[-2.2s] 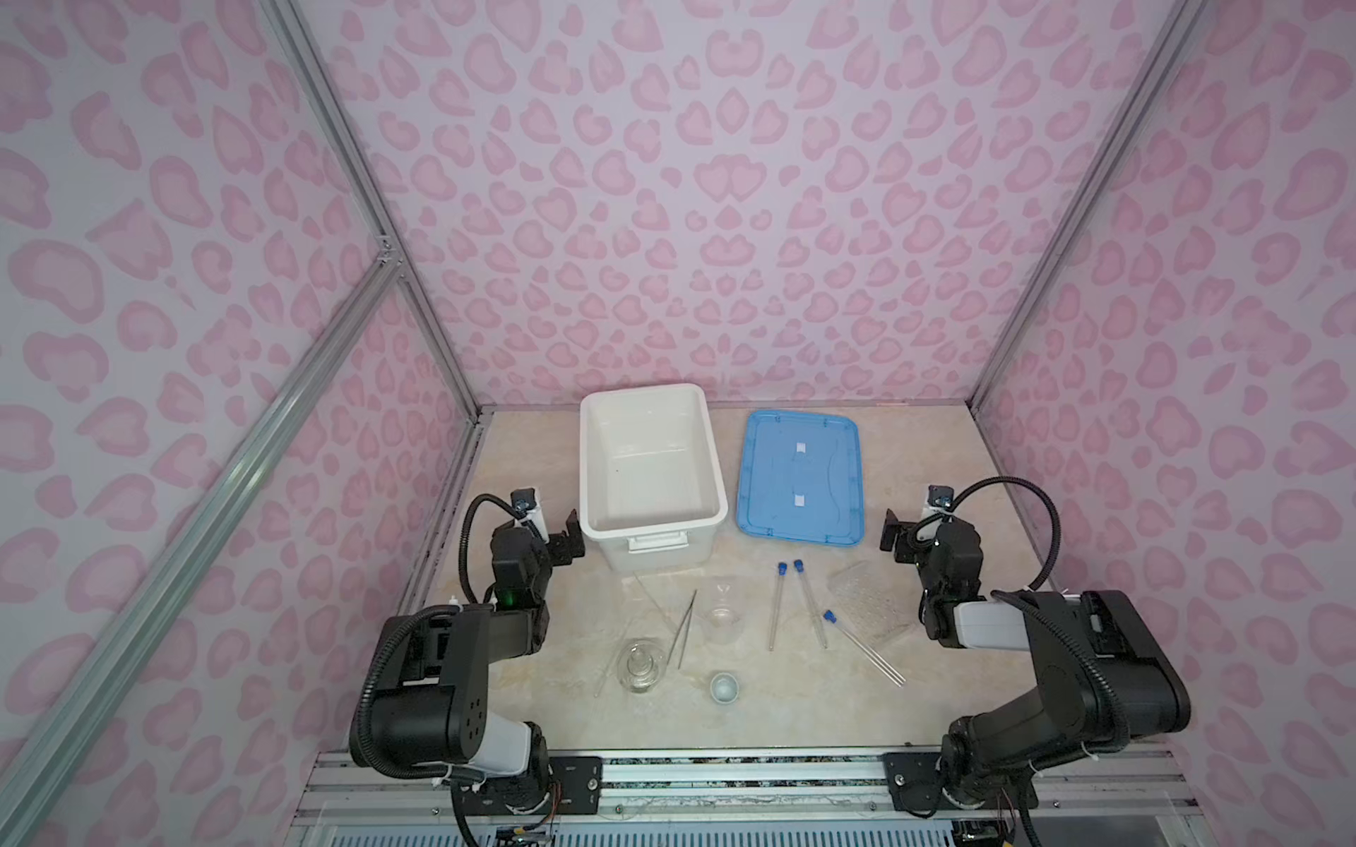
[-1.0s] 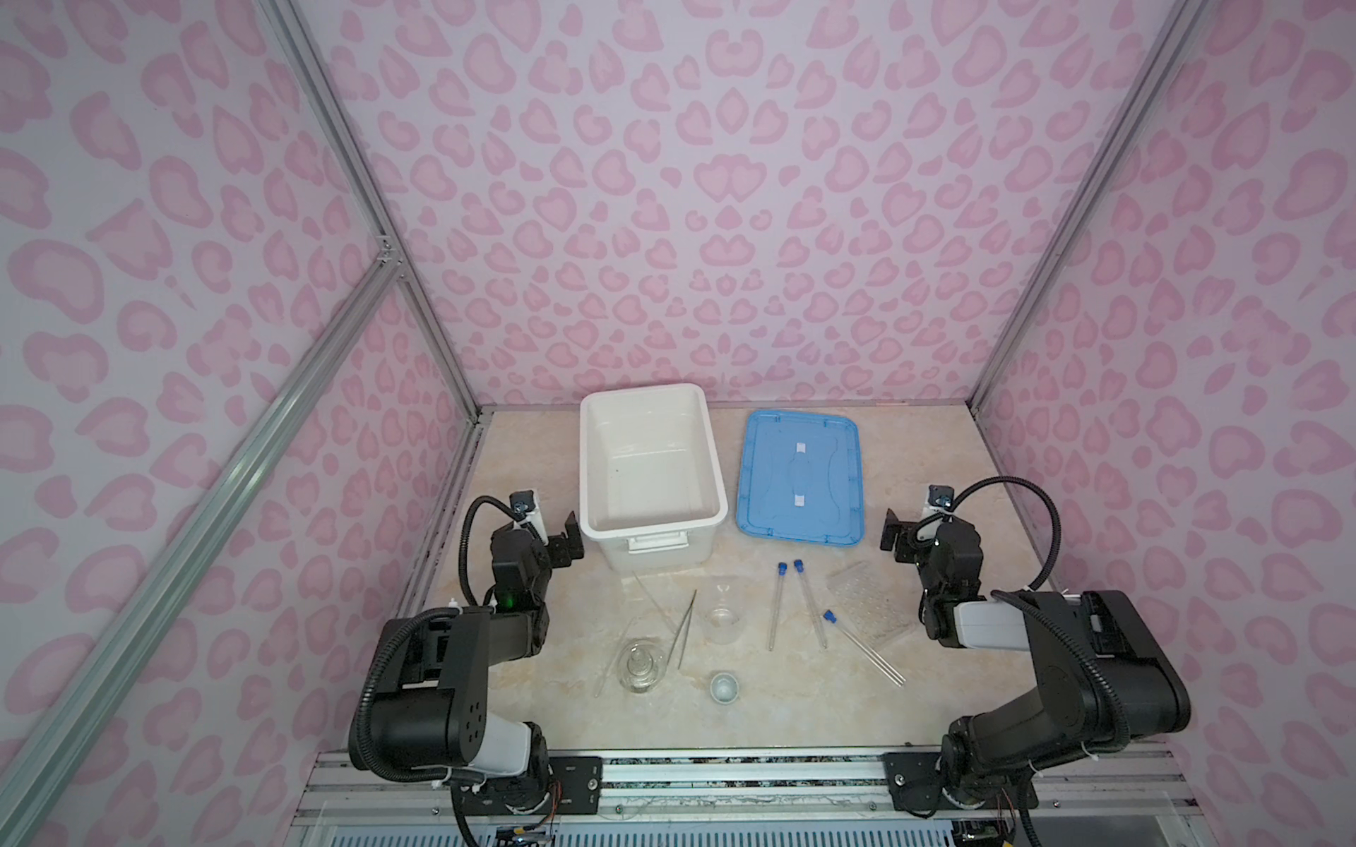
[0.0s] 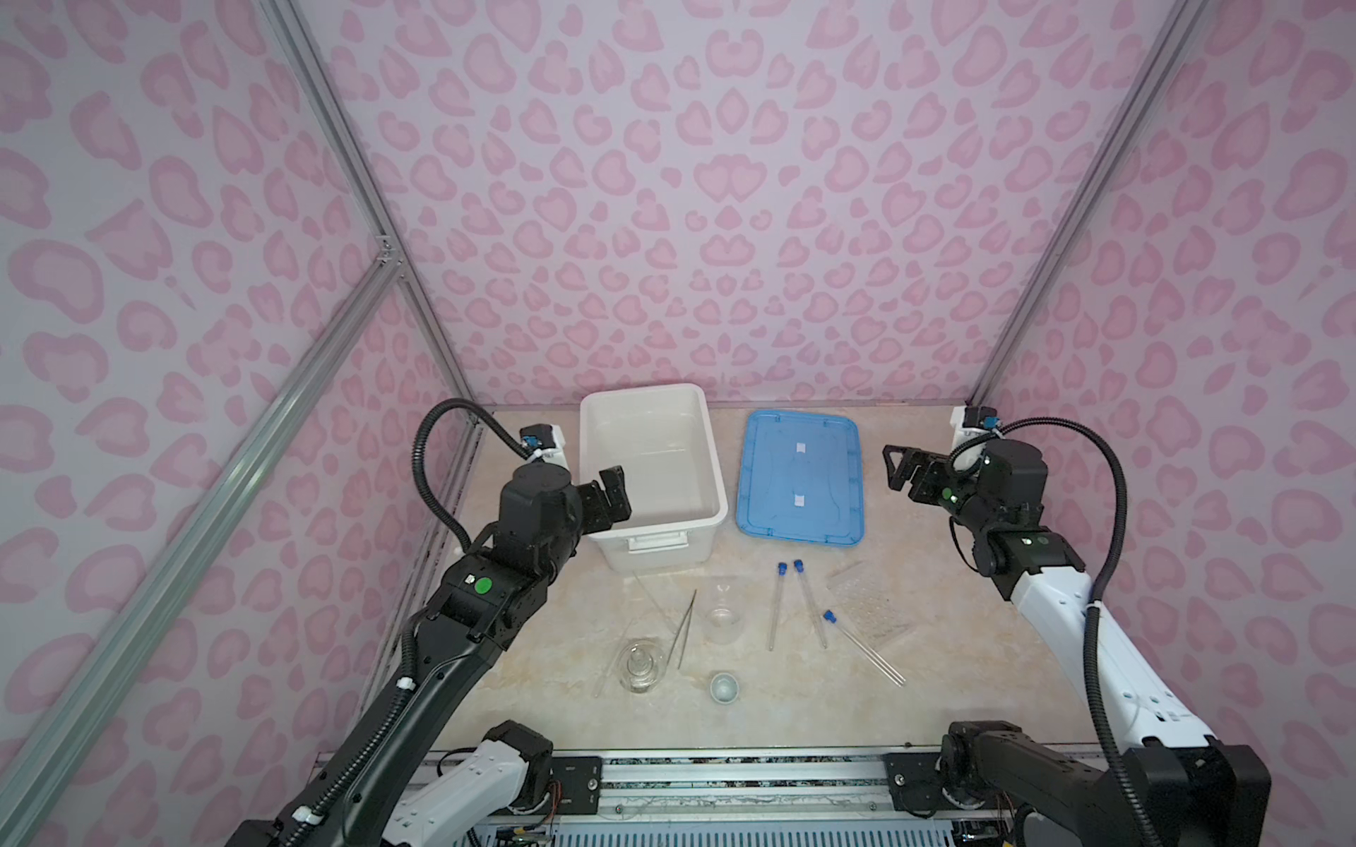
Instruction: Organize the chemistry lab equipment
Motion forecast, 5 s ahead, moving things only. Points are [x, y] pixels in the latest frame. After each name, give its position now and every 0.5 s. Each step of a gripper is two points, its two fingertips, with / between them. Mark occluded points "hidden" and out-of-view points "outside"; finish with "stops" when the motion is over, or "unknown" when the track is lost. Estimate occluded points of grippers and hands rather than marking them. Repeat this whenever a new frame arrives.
blue-capped test tube: [775, 606] [775, 606] [775, 606] [775, 606] [775, 606] [775, 606] [775, 606] [773, 606] [775, 596] [787, 579] [801, 567]
robot's left gripper: [563, 483]/[622, 470] [722, 512]/[773, 527] [788, 567]/[818, 581] [769, 593]/[793, 605] [767, 599]/[784, 607] [769, 586]/[788, 594] [770, 594]/[787, 602] [771, 601]/[783, 606] [775, 597]/[784, 601] [789, 563]/[797, 566] [804, 556]/[812, 560]
robot's right gripper: [886, 449]/[933, 459] [857, 507]/[898, 509] [857, 540]/[895, 543] [861, 543]/[898, 548] [862, 543]/[900, 548] [864, 544]/[902, 549] [868, 543]/[906, 549] [869, 542]/[907, 548] [868, 542]/[906, 548] [848, 522]/[878, 530] [812, 518]/[831, 521]

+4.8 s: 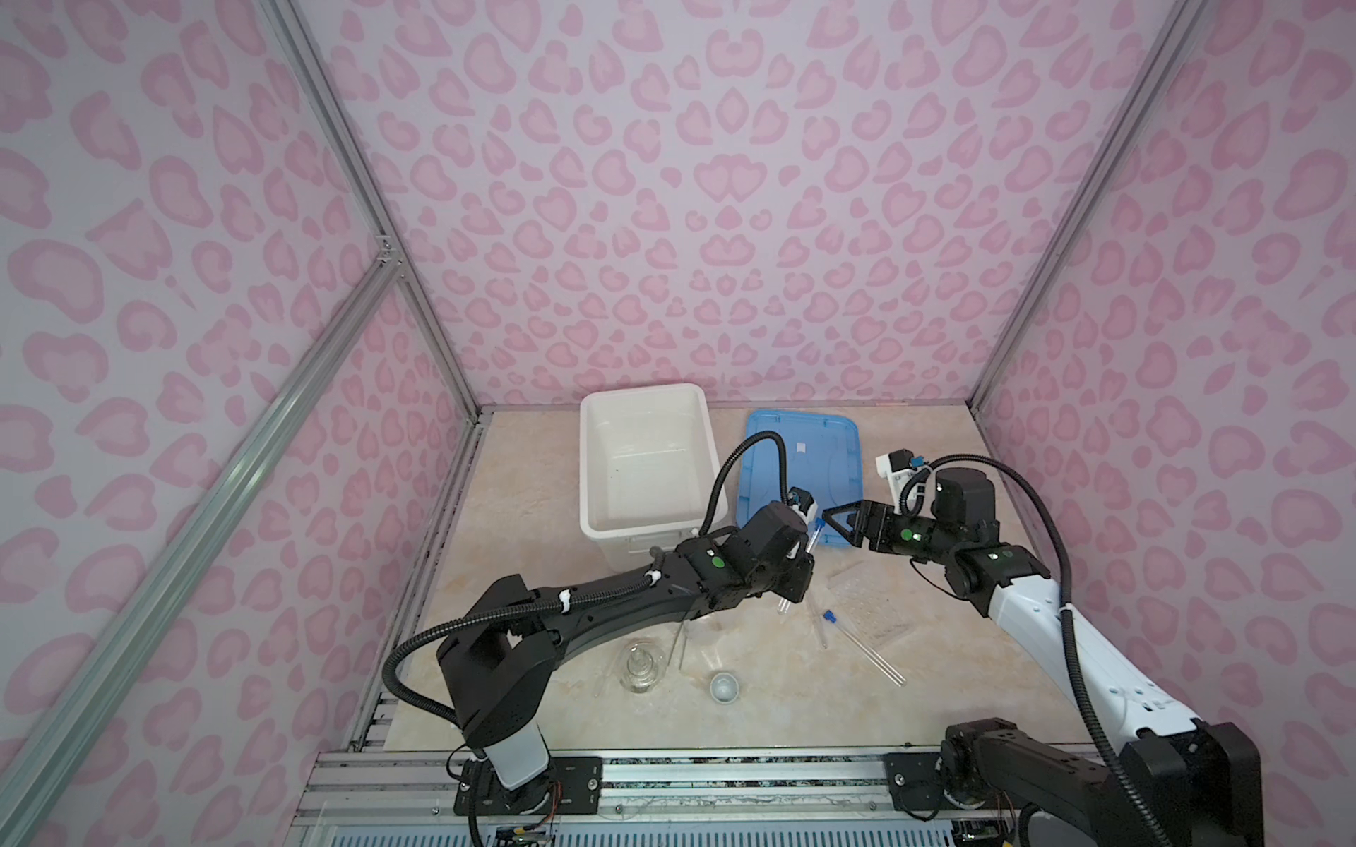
blue-capped test tube: [799, 567] [803, 565] [803, 565] [803, 572] [775, 582] [775, 582] [775, 583] [769, 584] [760, 579] [780, 566] [807, 551]
robot's left gripper: [800, 559]/[808, 563] [806, 555]/[814, 559] [806, 555]/[814, 559] [791, 546]/[832, 568] [775, 541]/[815, 559] [773, 568]/[801, 601] [770, 573]/[787, 597] [777, 586]/[781, 592] [774, 573]/[779, 579] [803, 553]/[809, 559] [807, 553]/[813, 559]
robot's right gripper: [824, 514]/[847, 519] [812, 520]/[825, 522] [814, 522]/[821, 523] [817, 522]/[824, 523] [842, 525]/[850, 526] [846, 535]/[854, 536] [846, 534]/[855, 535] [843, 536]/[857, 537] [831, 529]/[859, 534] [818, 515]/[832, 521] [817, 521]/[821, 523]

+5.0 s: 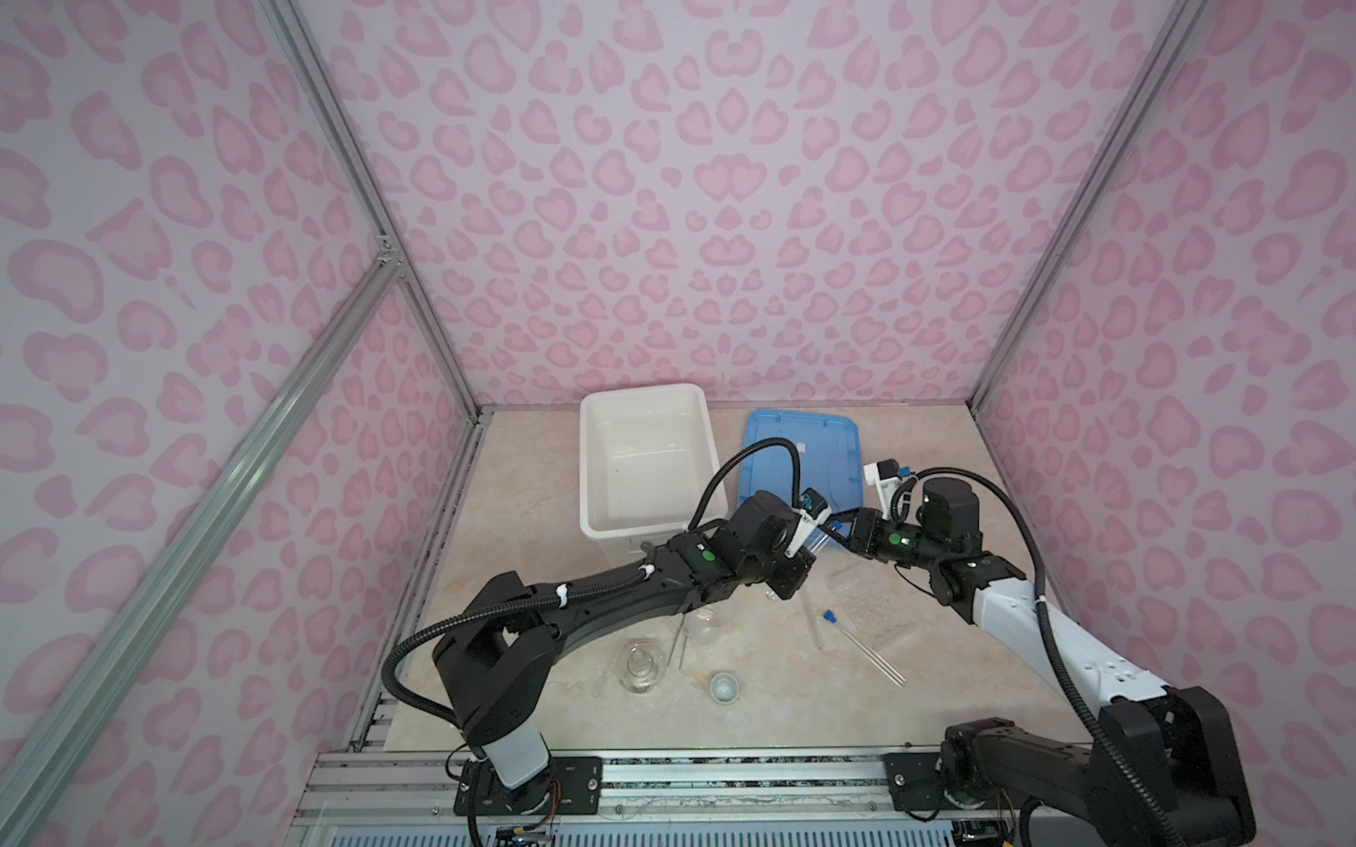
blue-capped test tube: [807, 551] [824, 548] [864, 546] [881, 553] [873, 562] stops
blue-capped test tube: [805, 603] [805, 603] [805, 603] [805, 603] [805, 603] [805, 603] [803, 604] [797, 605] [784, 606] [787, 599] [792, 575]
robot's left gripper: [807, 553]/[813, 559] [800, 545]/[822, 565] [793, 536]/[843, 546] [796, 555]/[844, 560] [795, 558]/[844, 562] [786, 559]/[833, 565] [787, 581]/[818, 589] [789, 586]/[809, 594] [783, 602]/[794, 607] [785, 611]/[793, 615] [801, 549]/[808, 553]
robot's right gripper: [817, 521]/[821, 523] [824, 519]/[827, 520] [883, 515]/[889, 516] [885, 522]/[893, 522] [883, 526]/[890, 526] [862, 536]/[894, 536] [884, 517]/[938, 524] [902, 523]/[957, 533] [898, 525]/[951, 535] [893, 523]/[947, 533] [891, 480]/[926, 492]

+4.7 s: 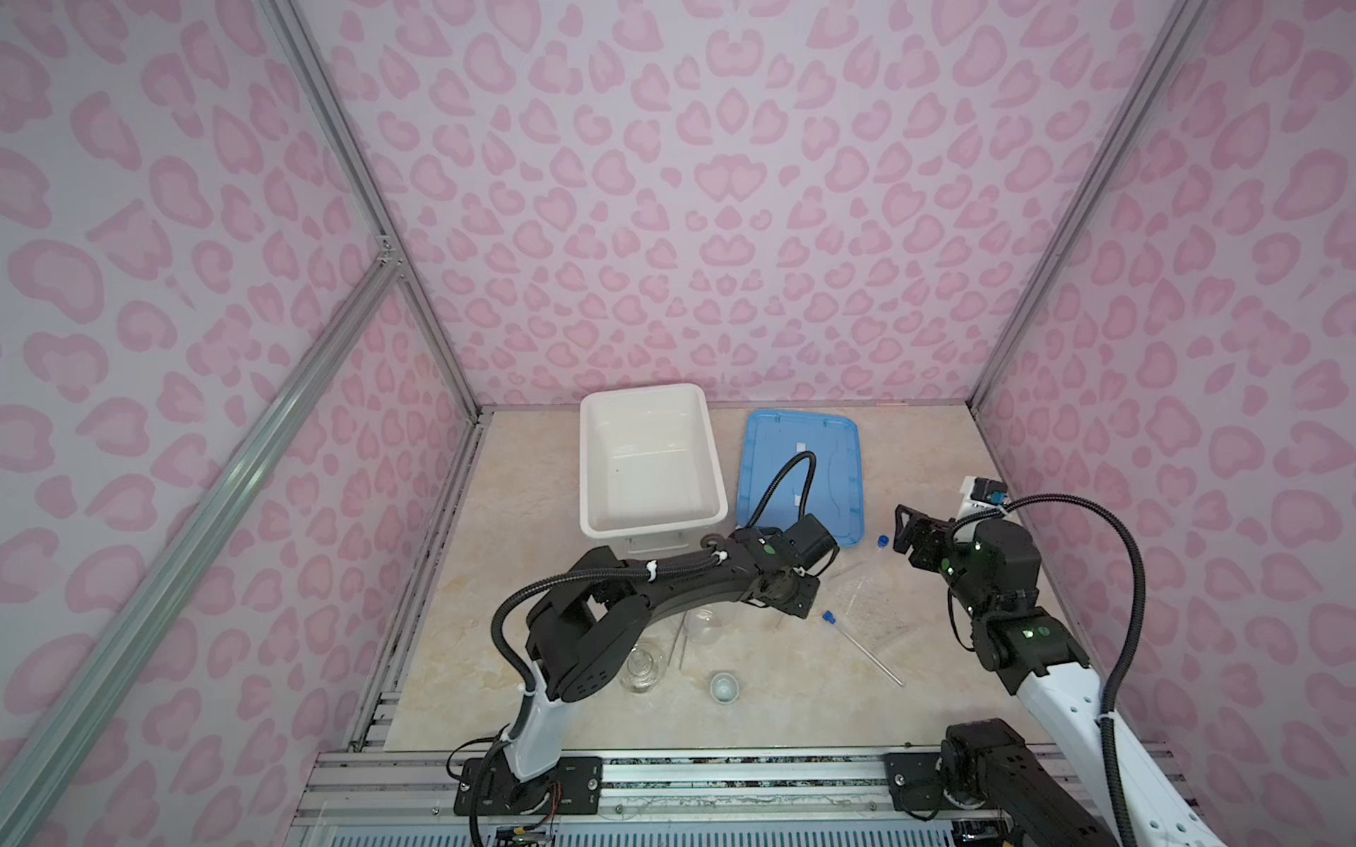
blue-capped test tube: [788, 593] [794, 562] [799, 538] [806, 539] [855, 552] [895, 575] [906, 584] [893, 582] stops
robot's left gripper: [789, 593]/[796, 597] [797, 546]/[804, 551] [805, 541]/[812, 545] [805, 539]/[813, 544] [799, 531]/[849, 553] [805, 548]/[856, 565] [810, 555]/[861, 570] [811, 557]/[861, 572] [802, 562]/[855, 575] [805, 567]/[850, 566] [814, 614]/[845, 599]
robot's right gripper: [899, 508]/[947, 521] [853, 477]/[882, 486] [814, 492]/[824, 496] [817, 493]/[821, 495] [861, 517]/[867, 516] [923, 541]/[931, 543] [918, 539]/[926, 540] [902, 542]/[910, 543] [889, 545]/[917, 547] [912, 520]/[972, 532] [927, 524]/[992, 539]

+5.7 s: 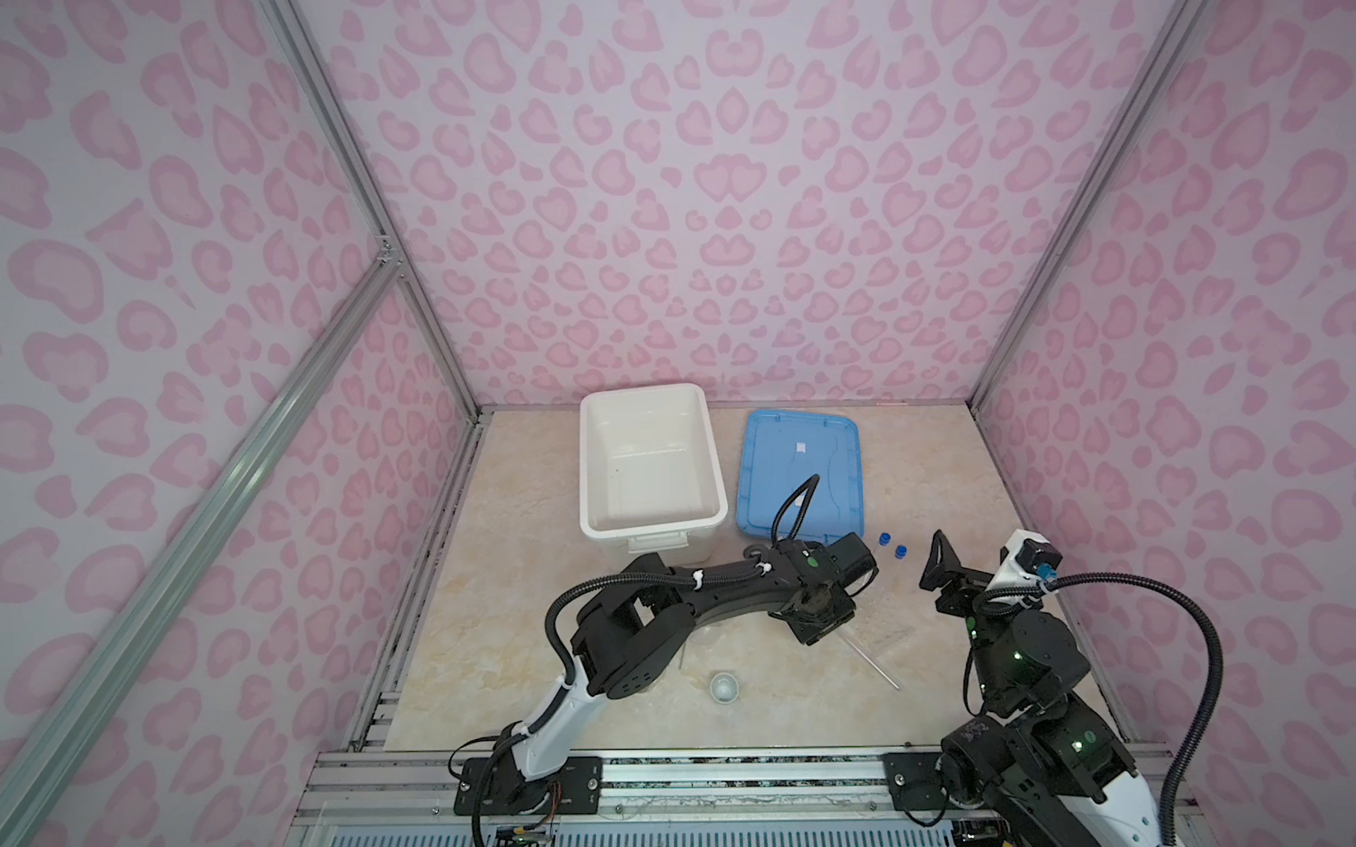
blue-capped test tube: [860, 652] [857, 652] [839, 646] [821, 636] [808, 628] [788, 618] [788, 608] [794, 561] [801, 544] [802, 544] [819, 549]
robot's left gripper: [817, 633]/[838, 619] [822, 634]/[838, 624] [816, 622]/[822, 618] [788, 587]/[800, 584] [790, 600]/[809, 604] [783, 617]/[794, 621] [783, 611]/[790, 614] [801, 547]/[808, 550] [800, 539]/[806, 543] [798, 537]/[805, 541] [796, 536]/[817, 548]
robot's right gripper: [937, 533]/[1000, 548] [940, 533]/[1002, 549] [941, 533]/[1003, 549] [941, 533]/[1002, 549] [938, 533]/[1000, 548] [934, 533]/[995, 547] [926, 528]/[986, 540] [898, 476]/[948, 485] [819, 494]/[844, 497] [800, 497]/[807, 498] [814, 503]/[819, 503]

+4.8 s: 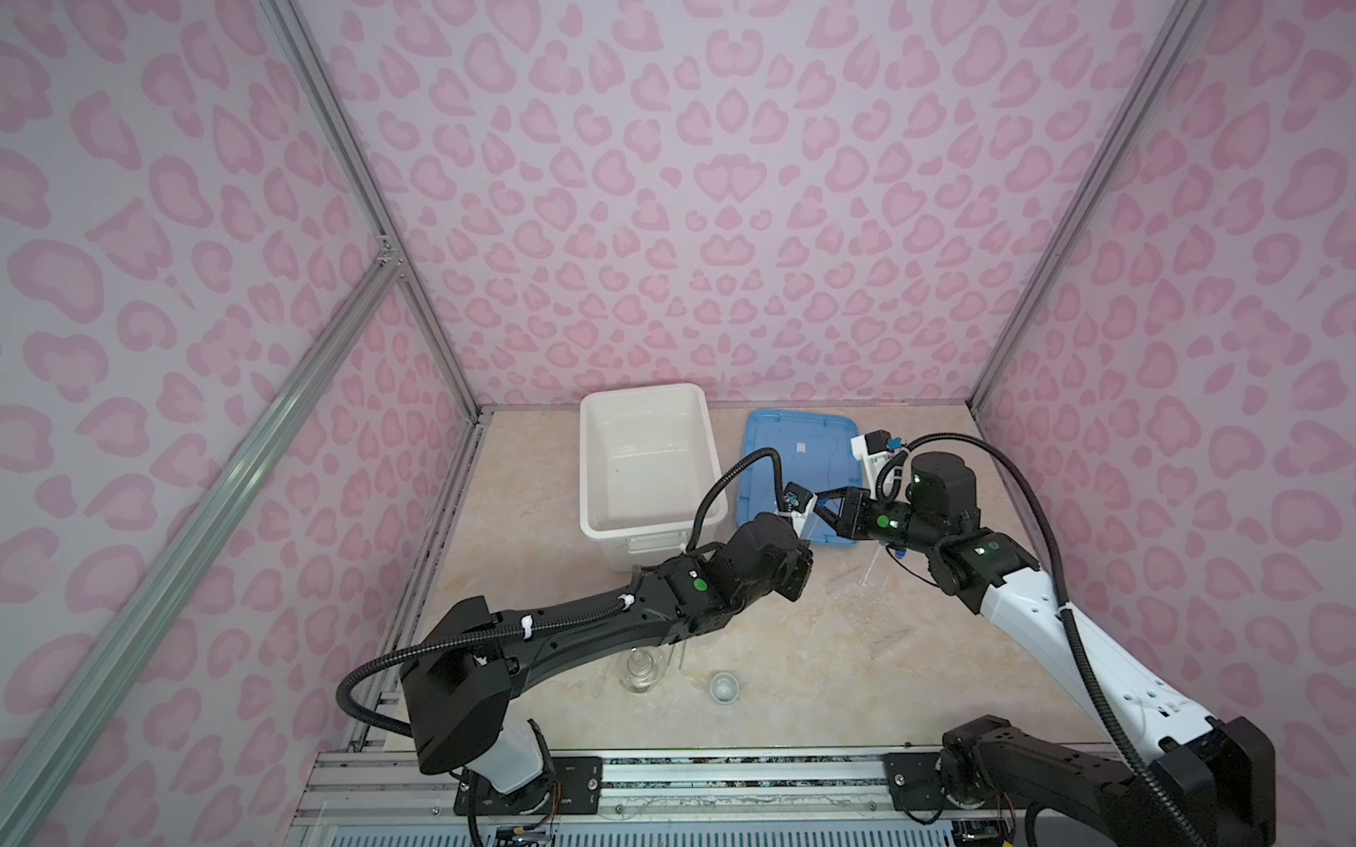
blue-capped test tube: [803, 544] [843, 557] [911, 594] [914, 606] [906, 606] stops
robot's left gripper: [799, 538]/[806, 542] [785, 522]/[838, 549] [794, 534]/[847, 556] [802, 543]/[854, 564] [805, 544]/[857, 565] [798, 543]/[850, 564] [769, 528]/[825, 553] [628, 487]/[691, 493] [548, 443]/[605, 433] [572, 453]/[603, 448] [580, 456]/[588, 454]
robot's right gripper: [806, 500]/[811, 500] [847, 519]/[854, 519] [931, 552]/[940, 553] [929, 563]/[938, 564] [924, 562]/[933, 564] [908, 564]/[927, 566] [913, 536]/[975, 549] [878, 493]/[938, 494] [804, 483]/[858, 468] [794, 491]/[848, 474] [797, 495]/[852, 478]

